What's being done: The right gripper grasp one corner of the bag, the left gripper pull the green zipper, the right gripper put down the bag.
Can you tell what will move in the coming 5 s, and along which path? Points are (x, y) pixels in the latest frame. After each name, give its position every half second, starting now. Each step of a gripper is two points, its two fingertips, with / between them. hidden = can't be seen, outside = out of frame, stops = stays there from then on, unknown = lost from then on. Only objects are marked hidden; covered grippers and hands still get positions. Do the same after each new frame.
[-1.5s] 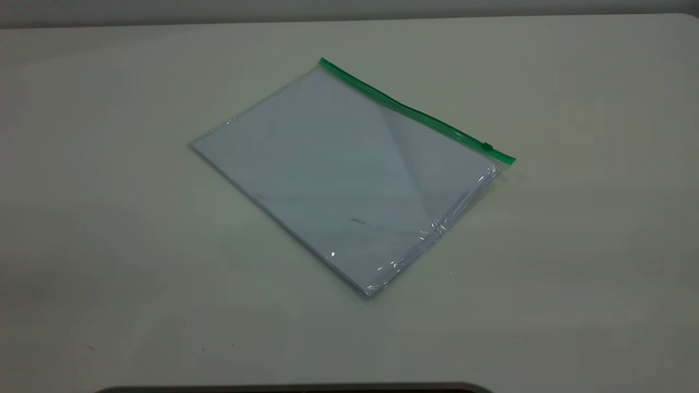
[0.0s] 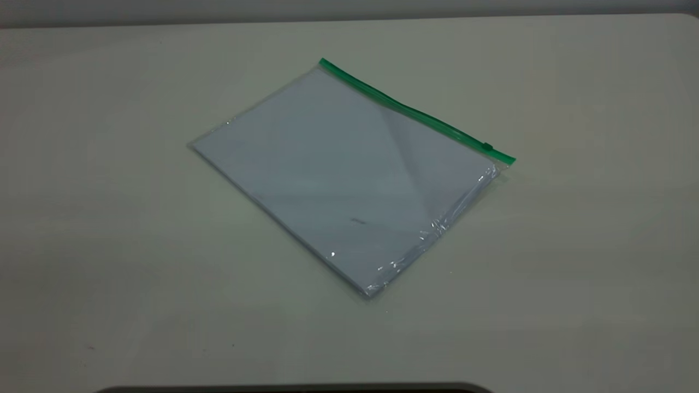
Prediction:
clear document bag with green zipper: (352, 175) (352, 175) (352, 175) (352, 175) (352, 175) (352, 175) (352, 175) (350, 173) (351, 162) (352, 149) (354, 136)
robot's left gripper: outside outside outside outside outside outside outside outside outside outside outside/(347, 14)
robot's right gripper: outside outside outside (540, 88)/(578, 107) (509, 157)/(542, 176) (492, 186)/(519, 199) (476, 176)/(499, 187) (444, 182)/(465, 190) (452, 186)/(454, 187) (454, 124)/(456, 124) (446, 105)/(448, 105)

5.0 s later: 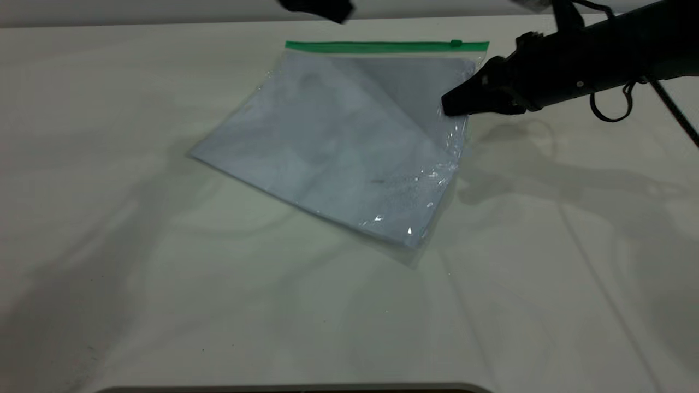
clear document bag with green zipper: (354, 136) (348, 151) (342, 165) (334, 175) (333, 176) (330, 172) (390, 146) (363, 173) (367, 169) (352, 174) (349, 165)
robot's left gripper: outside/(347, 14) (388, 29)/(393, 58) (424, 60)/(419, 96) (435, 68)/(430, 98) (432, 87)/(429, 103) (431, 94)/(431, 94) (418, 87)/(418, 87) (424, 79)/(423, 88) (425, 70)/(422, 98) (434, 64)/(433, 94) (437, 66)/(435, 98)
robot's right gripper: (446, 105)/(448, 105) (456, 131)/(458, 131) (451, 138)/(452, 137) (438, 145)/(439, 144) (437, 145)/(438, 144) (434, 134)/(435, 134) (487, 108)/(488, 108) (463, 146)/(465, 145) (475, 140)/(477, 139) (461, 142)/(463, 141) (451, 117)/(452, 116)

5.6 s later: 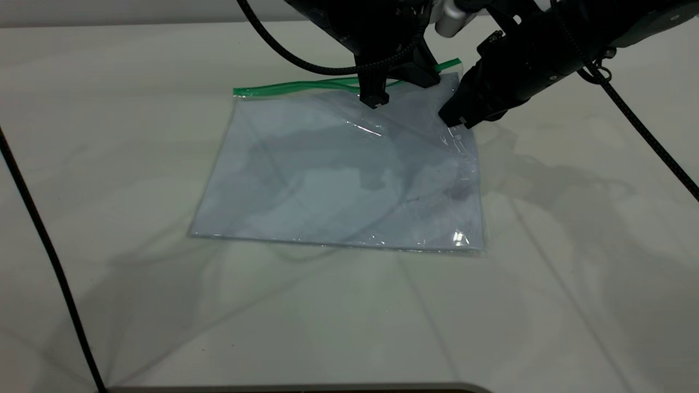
clear document bag with green zipper: (347, 165) (355, 157) (366, 160) (376, 162) (391, 162) (420, 154) (449, 145) (432, 153) (407, 163) (383, 172) (384, 168)
robot's left gripper: (436, 78)/(436, 82) (436, 67)/(436, 70) (424, 60)/(424, 63) (417, 72)/(417, 75) (410, 71)/(410, 75) (390, 73)/(390, 78) (346, 77)/(347, 82) (358, 67)/(361, 75) (365, 64)/(369, 85) (381, 70)/(384, 91) (385, 76)/(386, 89)
robot's right gripper: (444, 116)/(445, 114) (453, 102)/(454, 101) (463, 86)/(464, 85) (463, 85)/(464, 85) (467, 81)/(468, 80) (496, 67)/(497, 67) (524, 69)/(525, 69) (520, 90)/(521, 90) (477, 111)/(478, 110) (460, 100)/(461, 99) (457, 93)/(458, 92)

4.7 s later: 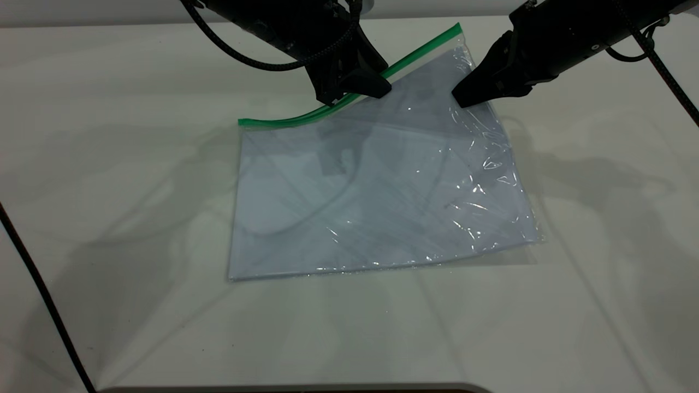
clear document bag with green zipper: (383, 170) (384, 166) (399, 159) (412, 153) (415, 148) (414, 145) (422, 144) (433, 144) (435, 146) (430, 154) (426, 162)
robot's left gripper: (383, 71)/(385, 92) (386, 82)/(386, 85) (383, 84)/(383, 87) (375, 85)/(375, 87) (346, 83)/(346, 85) (294, 99)/(294, 101) (264, 109)/(264, 112) (264, 101)/(269, 117) (255, 19)/(275, 31) outside outside
robot's right gripper: (459, 97)/(460, 96) (458, 93)/(459, 92) (470, 76)/(472, 75) (489, 64)/(490, 64) (489, 57)/(490, 57) (493, 53)/(495, 53) (495, 53)/(496, 53) (507, 54)/(508, 54) (507, 55)/(529, 55) outside outside

